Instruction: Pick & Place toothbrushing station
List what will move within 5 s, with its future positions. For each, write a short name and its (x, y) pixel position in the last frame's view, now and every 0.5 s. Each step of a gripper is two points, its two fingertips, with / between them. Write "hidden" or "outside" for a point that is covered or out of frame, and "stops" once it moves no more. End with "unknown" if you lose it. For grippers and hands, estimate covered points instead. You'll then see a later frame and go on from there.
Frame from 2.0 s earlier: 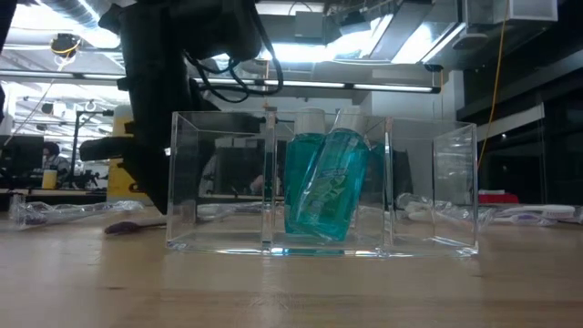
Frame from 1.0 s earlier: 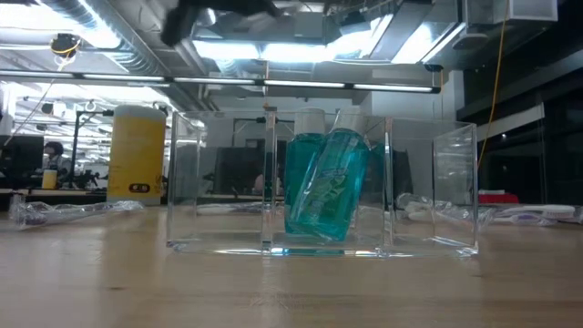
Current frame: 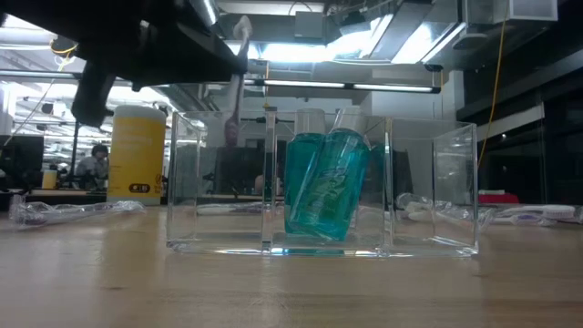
purple and white toothbrush: (237, 82) (227, 93) (189, 94) (214, 159) (222, 159) (230, 159) (243, 159) stops
clear acrylic organizer: (322, 184) (321, 183) (302, 179) (302, 179) (308, 181) (315, 182) (323, 185) stops
teal mouthwash bottle: (308, 174) (307, 173) (293, 171) (293, 171) (298, 172) (302, 173) (308, 174) stops
black robot gripper: (242, 73)/(247, 64) (237, 77)/(244, 64) (206, 71)/(213, 55) (185, 85)/(197, 56) (173, 114)/(185, 89) (160, 144)/(174, 122) (150, 176)/(162, 157) (64, 196)/(73, 185) outside outside outside

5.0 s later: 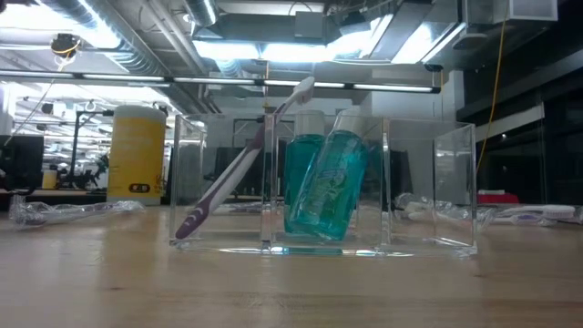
orange and white toothbrush: hidden (27, 219) (36, 219) (36, 219) (36, 219) (40, 219) (45, 220) (74, 223) (110, 227) (132, 228) (132, 226)
plastic-wrapped toothbrush: (77, 211) (99, 209) stops
black robot gripper: outside (95, 222)/(102, 219) (157, 161)/(165, 158) (89, 158)/(96, 155) outside outside (0, 214)/(0, 211) (24, 183)/(28, 179) (55, 144)/(63, 139) (60, 151)/(81, 145) (27, 228)/(73, 221)

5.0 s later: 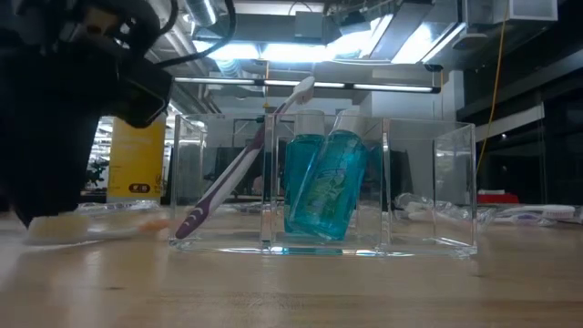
orange and white toothbrush: (132, 226) (155, 179) (173, 141) hidden hidden (433, 9) (402, 38) (397, 69) (391, 100) (389, 113) (389, 113)
black robot gripper: (27, 228)/(73, 221) (86, 175)/(112, 172) (133, 133)/(143, 132) outside outside outside outside outside (337, 5)/(351, 0) outside outside

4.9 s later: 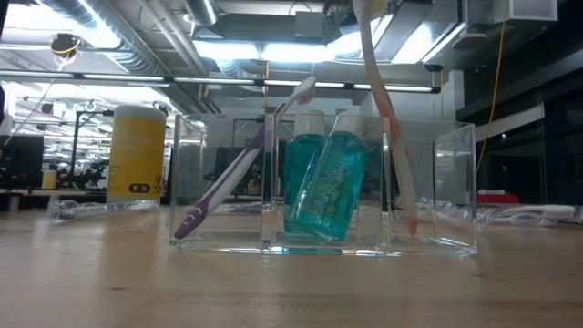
plastic-wrapped toothbrush: (248, 209) (248, 209) (248, 209) (248, 209) (248, 209) (248, 209) (265, 173) (280, 42) (268, 32) (240, 133) (237, 143)
black robot gripper: outside outside (257, 73)/(265, 64) (268, 125)/(283, 119) (280, 176)/(301, 174) (284, 204)/(296, 202) (300, 152)/(308, 150) (319, 18)/(325, 13) outside (270, 38)/(278, 31) (220, 25)/(238, 23)

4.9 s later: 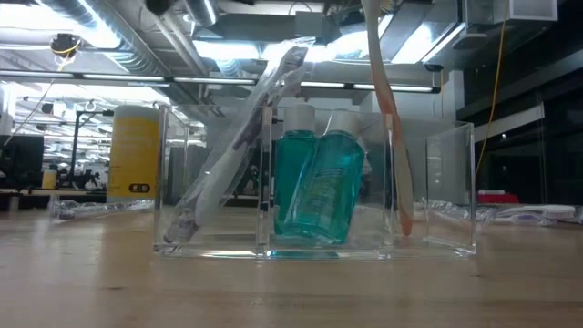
plastic-wrapped toothbrush: (103, 209) (103, 209) (103, 209) (102, 208) (166, 146) (274, 43) (270, 30) (239, 39) (242, 107) (251, 111) (252, 108)
black robot gripper: (248, 3)/(264, 0) (108, 116)/(132, 116) (128, 177)/(150, 177) (139, 194)/(150, 194) (194, 135)/(202, 134) (280, 24)/(288, 22) outside outside (268, 46)/(301, 26) (248, 60)/(280, 20) (242, 78)/(268, 43)

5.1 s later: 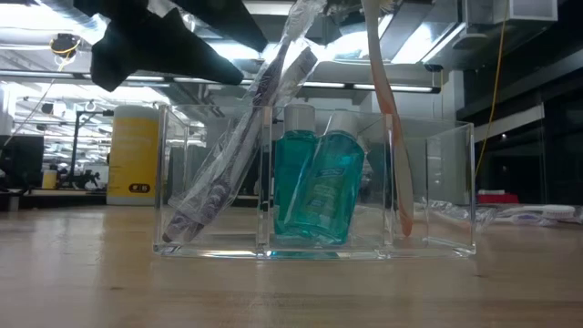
plastic-wrapped toothbrush: (252, 108) (252, 109) (252, 117) (251, 128) stops
black robot gripper: (242, 81)/(266, 49) (261, 78)/(279, 54) (265, 85)/(278, 68) (258, 98)/(269, 88) (260, 69)/(277, 46) (258, 30)/(278, 6) (266, 77)/(282, 54) (275, 147)/(294, 134) (292, 189)/(312, 183) (293, 198)/(312, 194) (293, 203)/(309, 200)

